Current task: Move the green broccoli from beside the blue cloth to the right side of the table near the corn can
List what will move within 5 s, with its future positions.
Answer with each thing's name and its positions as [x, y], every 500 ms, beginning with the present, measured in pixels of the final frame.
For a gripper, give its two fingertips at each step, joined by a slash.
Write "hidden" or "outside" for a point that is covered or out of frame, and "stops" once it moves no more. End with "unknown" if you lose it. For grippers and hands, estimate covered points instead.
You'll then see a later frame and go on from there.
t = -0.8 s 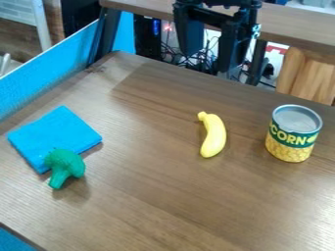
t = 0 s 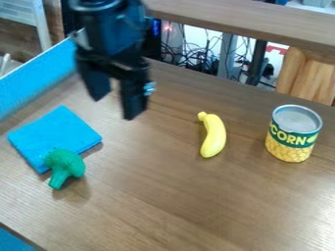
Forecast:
green toy broccoli: [64, 167] [64, 167] [64, 167] [66, 166] [75, 165] [93, 164] [98, 163] [135, 146] [252, 177] hidden [333, 195]
black robot gripper: [98, 100]/[130, 119] [74, 124]/[101, 147] [50, 148]/[73, 175] [35, 167]/[54, 199] [57, 171]/[73, 202] [72, 176]/[83, 192] [75, 177]/[84, 190] [110, 164]/[119, 176] [219, 193]/[227, 204] [270, 207]/[280, 221] [266, 213]/[287, 242]

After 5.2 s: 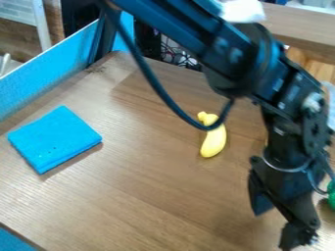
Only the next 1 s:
black robot gripper: [258, 215]/[285, 249] [180, 168]/[209, 199] [143, 142]/[175, 168]

